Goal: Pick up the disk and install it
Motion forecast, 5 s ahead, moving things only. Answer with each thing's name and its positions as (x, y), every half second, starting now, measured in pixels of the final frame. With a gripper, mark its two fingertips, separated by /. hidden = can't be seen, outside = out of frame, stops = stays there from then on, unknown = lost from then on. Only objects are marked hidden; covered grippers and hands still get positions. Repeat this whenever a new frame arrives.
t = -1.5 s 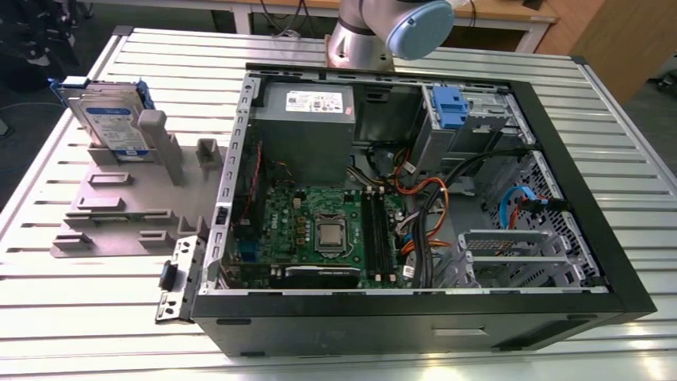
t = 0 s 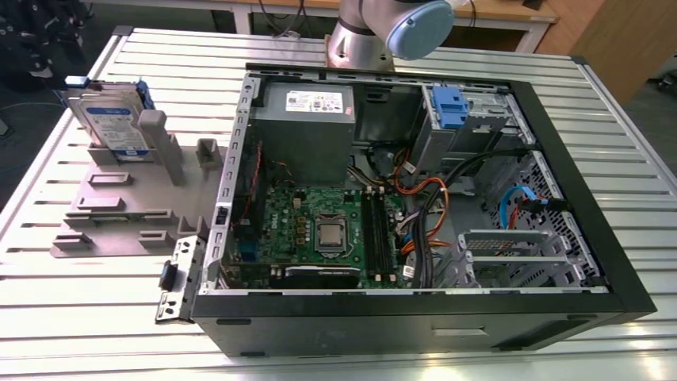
gripper: (84, 70)/(64, 92) (85, 73)/(67, 95) (85, 77)/(67, 99) (86, 82)/(70, 104) (87, 87)/(75, 106) (89, 92)/(78, 110) (89, 96)/(80, 111) (90, 97)/(81, 112) stops

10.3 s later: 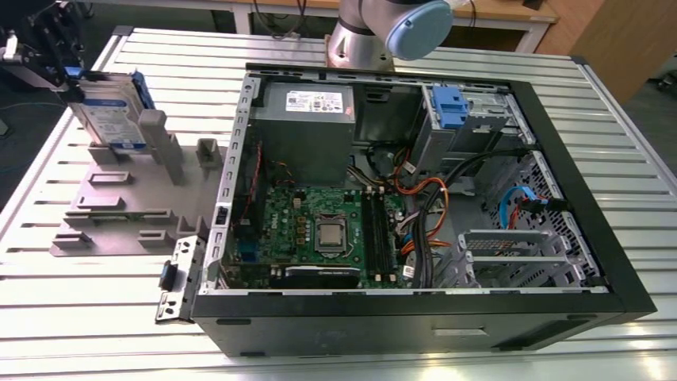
hard disk in blue caddy: (112, 113) (111, 110) (109, 107) (107, 103) (105, 98) (103, 93) (100, 88) (98, 84) (95, 78) (93, 72) (90, 67)
gripper: (86, 92)/(79, 105) (84, 89)/(76, 101) (82, 84)/(74, 97) (78, 79)/(70, 92) (75, 74)/(67, 86) (71, 68)/(63, 81) (68, 63)/(59, 75) (64, 57)/(55, 69) (61, 51)/(51, 63) (57, 45)/(47, 57) (53, 38)/(43, 51)

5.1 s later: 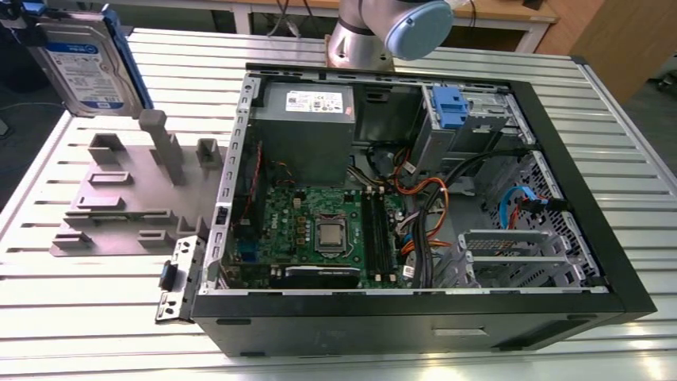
hard disk in blue caddy: (89, 66) (87, 62) (86, 58) (84, 55) (83, 53) (81, 50) stops
gripper: (52, 37)/(42, 49) (49, 32)/(38, 44) (46, 28)/(35, 40) (44, 24)/(33, 36) (41, 20)/(30, 33) (39, 16)/(27, 28) (37, 13)/(25, 25) stops

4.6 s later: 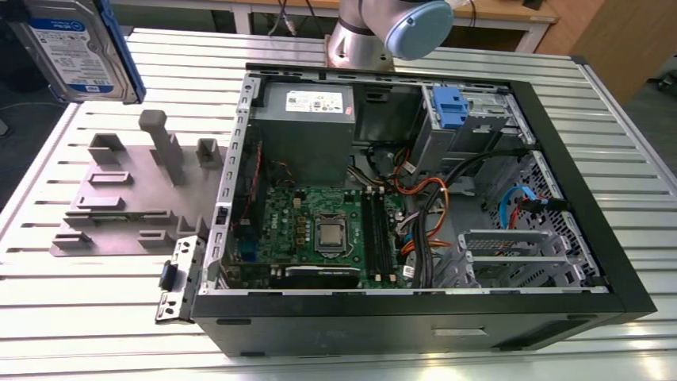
hard disk in blue caddy: (79, 48) (78, 45) (76, 43) (75, 41) (74, 40) (74, 40) (74, 39) (73, 37) (72, 35) stops
gripper: (36, 14)/(24, 26) (35, 12)/(23, 24) (32, 8)/(20, 20) (30, 4)/(17, 16) (29, 3)/(17, 15) (29, 3)/(16, 15) (29, 3)/(16, 15) (28, 2)/(15, 14) outside/(12, 10) outside/(10, 6) outside/(7, 2)

